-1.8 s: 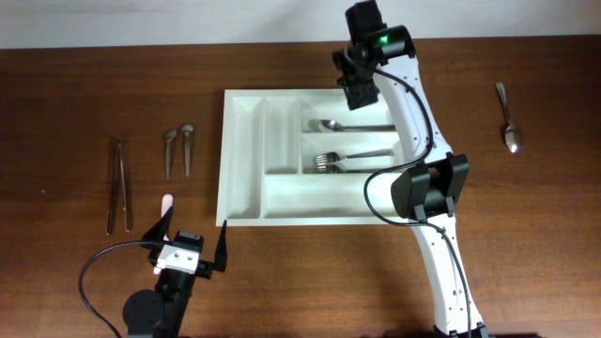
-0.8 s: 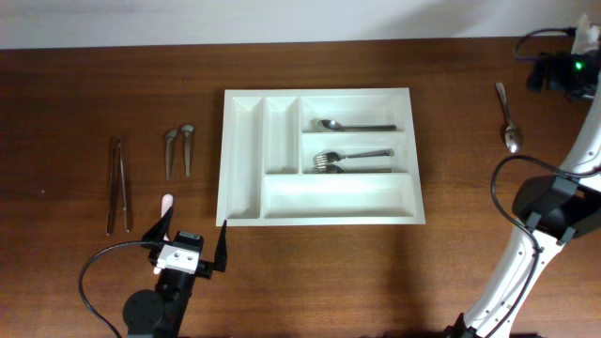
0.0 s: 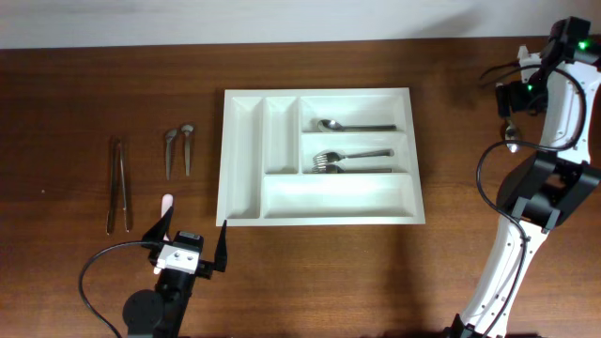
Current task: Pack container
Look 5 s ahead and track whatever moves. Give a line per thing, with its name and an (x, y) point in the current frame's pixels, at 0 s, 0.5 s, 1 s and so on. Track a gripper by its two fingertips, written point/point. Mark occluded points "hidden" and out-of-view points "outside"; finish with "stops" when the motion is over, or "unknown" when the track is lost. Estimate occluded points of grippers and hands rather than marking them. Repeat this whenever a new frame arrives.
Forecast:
large silver spoon: (508, 119) (508, 119) (508, 119) (508, 119) (508, 119) (508, 119) (508, 119) (508, 119) (505, 117) (498, 85) (456, 78)
robot's right gripper: (502, 113)/(544, 107) (490, 117)/(531, 116) (491, 124)/(530, 126) (492, 121)/(531, 123) (490, 120)/(529, 122) (489, 120)/(528, 122) (497, 118)/(522, 119) (509, 119)/(512, 119) (505, 117)/(505, 117) (499, 83)/(499, 83) (459, 66)/(459, 66)

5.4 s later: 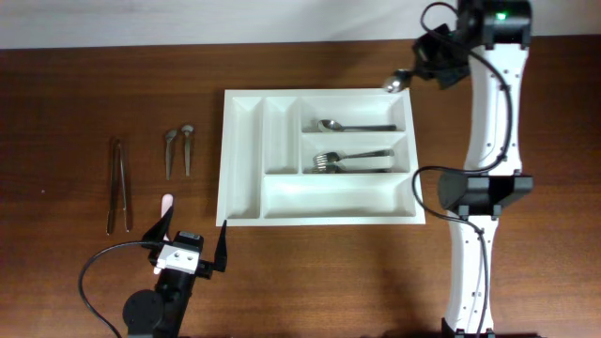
large silver spoon: (423, 72) (396, 93) (379, 106) stops
robot's right gripper: (409, 72)/(409, 72) (358, 88)/(359, 91) (380, 74)/(384, 82) (445, 50)/(446, 50) (445, 78)/(445, 78) (439, 87)/(439, 87) (434, 84)/(434, 84) (428, 88)/(428, 88) (416, 92)/(416, 92) (407, 92)/(407, 92) (428, 85)/(428, 85)

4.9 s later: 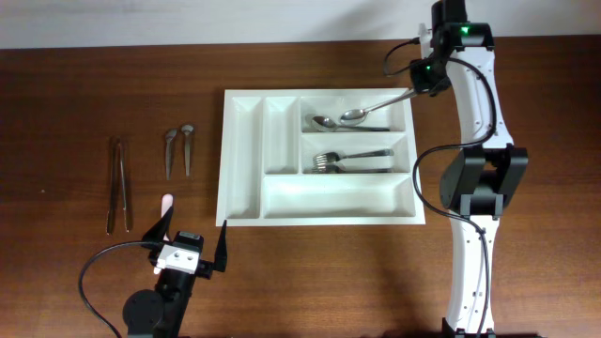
large silver spoon: (377, 107) (377, 107) (377, 107) (377, 107) (377, 107) (374, 107) (367, 108) stops
robot's right gripper: (426, 85)/(426, 85) (429, 85)/(429, 85) (426, 88)/(426, 88) (425, 90)/(425, 90) (423, 94)/(423, 94) (419, 92)/(419, 92) (405, 94)/(405, 94) (404, 93)/(404, 93) (409, 95)/(409, 95) stops

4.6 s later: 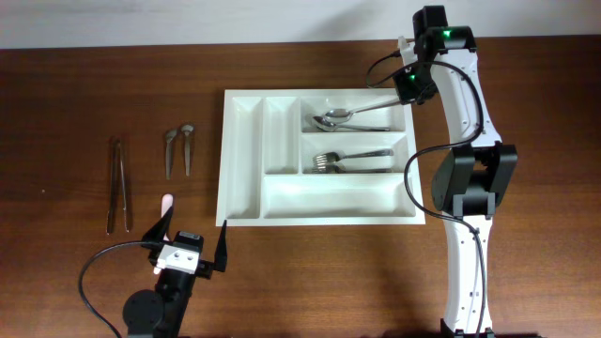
robot's left gripper: (173, 209)/(223, 221) (173, 209)/(223, 221) (173, 209)/(223, 221) (173, 209)/(223, 221) (173, 209)/(223, 221) (173, 209)/(223, 221) (173, 209)/(223, 221) (173, 209)/(223, 221) (173, 209)/(223, 221) (174, 209)/(224, 221) (131, 220)/(188, 222)
robot's right gripper: (410, 97)/(410, 97) (409, 98)/(409, 98) (407, 101)/(407, 101) (406, 100)/(406, 100) (395, 101)/(395, 101) (395, 98)/(395, 98) (445, 71)/(491, 66) (507, 87)/(556, 95) (512, 89)/(559, 99) (507, 95)/(554, 104) (507, 95)/(553, 105)

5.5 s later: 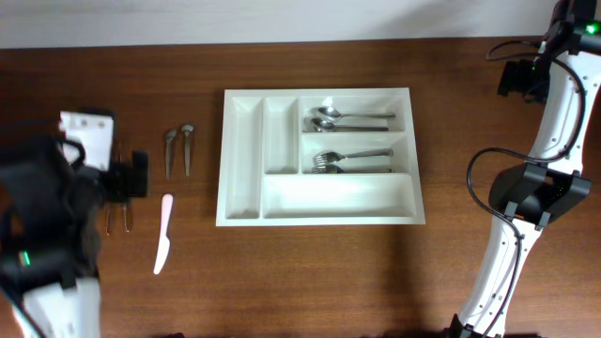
long metal tongs: (118, 185) (118, 185) (118, 185) (118, 185) (118, 185) (118, 185) (118, 185) (118, 185) (118, 185) (115, 176) (109, 160)
robot's left gripper: (74, 147)/(137, 152) (47, 161)/(98, 152) (78, 182)/(122, 173) (80, 183)/(123, 171) (91, 187)/(133, 176) (96, 190)/(137, 181) (95, 190)/(137, 181) (95, 190)/(137, 182) (96, 191)/(138, 184) (99, 195)/(140, 187) (117, 190)/(120, 189)

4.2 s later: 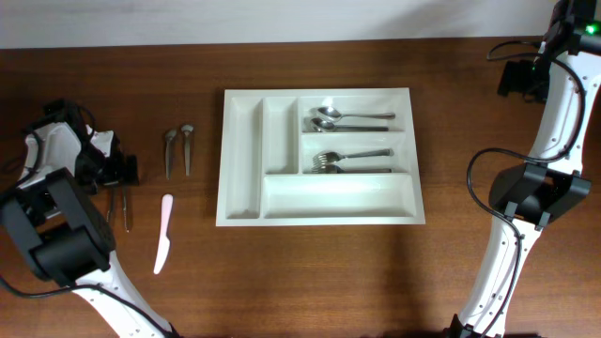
long metal tongs: (118, 185) (112, 170) (106, 154) (100, 139) (193, 131) (289, 147) (338, 175) (334, 186) (331, 193) (330, 194) (326, 195)
robot's left gripper: (99, 194)/(140, 187) (106, 193)/(133, 188) (117, 187)/(118, 187) (106, 140)/(108, 139) (197, 126)/(199, 127) (308, 155)/(309, 158) (339, 171)/(339, 174) (330, 191)/(330, 194) (329, 192)/(330, 198) stops

